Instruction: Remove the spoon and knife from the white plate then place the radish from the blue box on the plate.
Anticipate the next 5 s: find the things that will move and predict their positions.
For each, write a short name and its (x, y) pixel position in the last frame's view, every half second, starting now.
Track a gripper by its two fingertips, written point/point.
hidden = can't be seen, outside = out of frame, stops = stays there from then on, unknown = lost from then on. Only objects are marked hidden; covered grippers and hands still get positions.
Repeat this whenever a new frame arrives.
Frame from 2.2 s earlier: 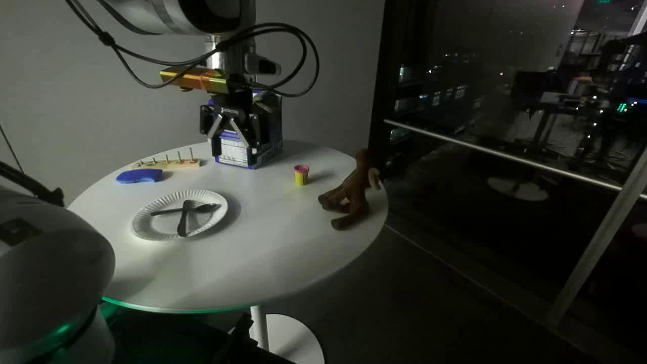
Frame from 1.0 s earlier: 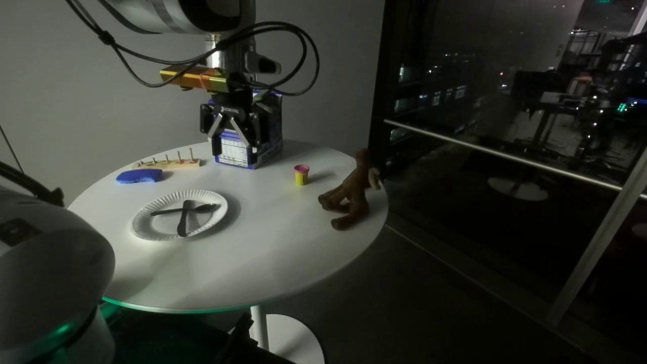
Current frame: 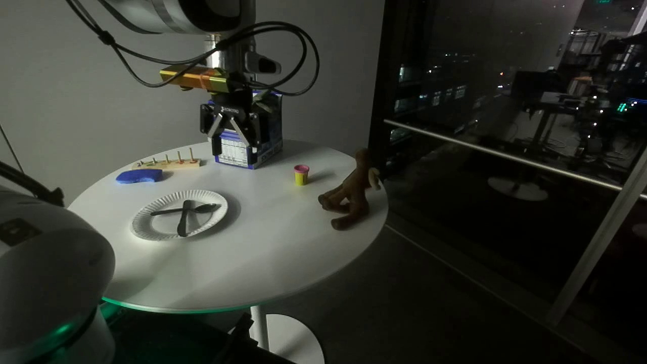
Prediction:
black plastic spoon: (185, 217) (185, 217) (185, 217) (185, 217) (175, 220) (164, 222) (158, 222) (151, 221) (178, 194) (206, 179) (228, 176)
black plastic knife: (185, 210) (185, 210) (185, 210) (185, 210) (178, 207) (171, 203) (166, 208) (161, 213) (165, 220) stops
gripper: (254, 163)/(220, 156) (245, 177)/(209, 171) (225, 185)/(189, 182) (222, 194)/(187, 190) (210, 207)/(178, 204) (199, 213)/(177, 210) (183, 214)/(178, 213) (184, 215)/(180, 216) (195, 195)/(192, 195) (210, 176)/(207, 176) (246, 176)/(243, 176)

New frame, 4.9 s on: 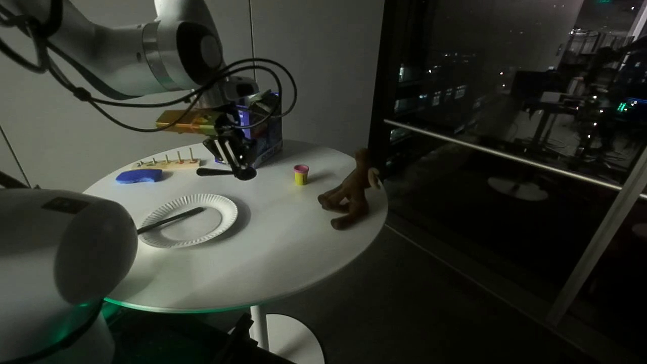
black plastic spoon: (227, 173) (228, 194) (234, 232) (231, 243) stops
gripper: (243, 175)/(240, 175) (246, 197)/(242, 197) (249, 219)/(243, 218) (261, 215)/(237, 212) (234, 195)/(199, 190) (190, 205)/(157, 199) (199, 204)/(173, 198) (197, 212)/(175, 204) (192, 220)/(179, 212) (190, 216)/(186, 214) (190, 204)/(185, 202)

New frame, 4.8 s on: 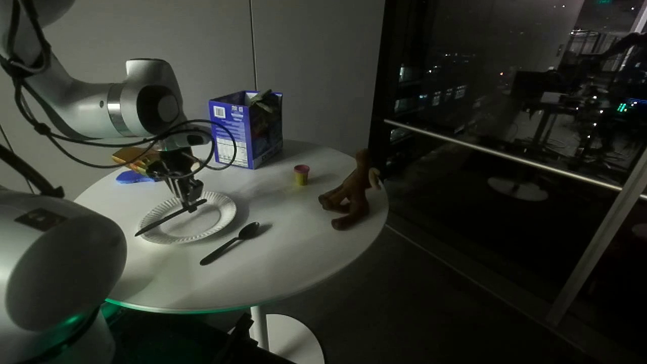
black plastic knife: (171, 216) (154, 204) (153, 199) (176, 192) (194, 185) (210, 187) (226, 209) stops
gripper: (193, 210)/(188, 208) (175, 196)/(170, 195) (169, 189)/(163, 189) (184, 187)/(177, 189) (197, 182)/(190, 184) (204, 178)/(197, 180) (202, 174)/(186, 180) (210, 168)/(182, 174) (199, 173)/(168, 179) (169, 206)/(130, 211) (168, 207)/(130, 211)

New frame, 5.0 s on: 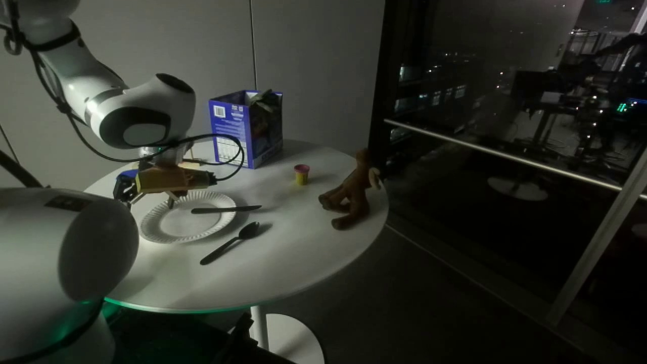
gripper: (168, 207)/(130, 211) (188, 190)/(151, 195) (209, 165)/(174, 167) (232, 158)/(201, 158) (240, 156)/(210, 156) (249, 157)/(220, 153) (258, 161)/(232, 149) (238, 160)/(214, 140) (235, 161)/(212, 140) (225, 174)/(202, 153) (177, 236)/(164, 212)

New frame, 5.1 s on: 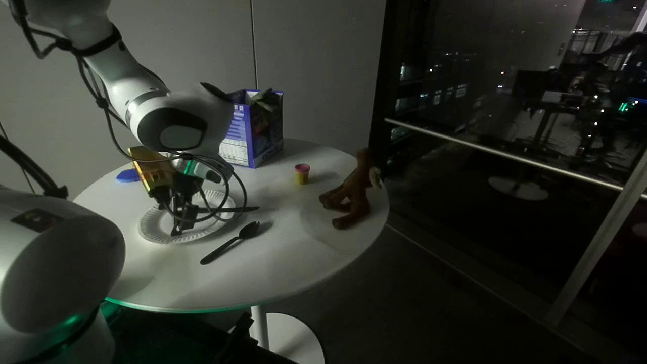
black plastic knife: (226, 209) (226, 209) (228, 209) (234, 210) (239, 212) (238, 213) (238, 214) (238, 207) (235, 187) (239, 154) (253, 137)
white paper plate: (187, 217) (189, 216) (191, 215) (201, 216) (210, 221) (210, 222) (212, 223) (214, 220) stops
gripper: (176, 235)/(163, 211) (180, 233)/(168, 209) (212, 218)/(203, 196) (233, 223)/(230, 209) (240, 219)/(240, 217) (241, 221)/(240, 219) (243, 222)/(241, 221) (241, 214)/(239, 214) (237, 189)/(235, 189) (235, 161)/(232, 160) (256, 146)/(253, 145)

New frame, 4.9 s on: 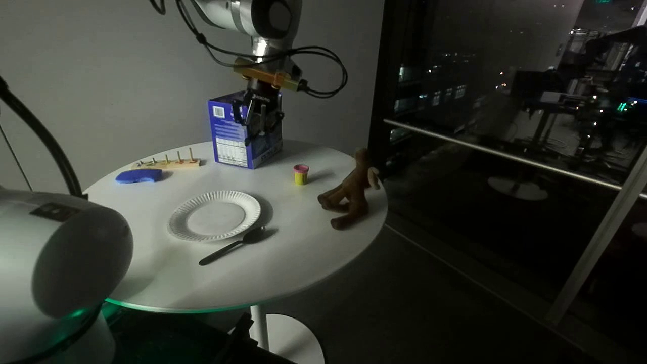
black plastic knife: (254, 134) (249, 143) (245, 151) (251, 160) (250, 176) (249, 183) stops
gripper: (254, 144)/(250, 143) (250, 163)/(246, 162) (243, 159)/(240, 158) (254, 168)/(252, 167) (255, 173)/(247, 169) (255, 173)/(247, 169) (268, 162)/(250, 158) (264, 123)/(242, 122) (259, 100)/(235, 98) (258, 103)/(234, 99) (258, 100)/(235, 92)

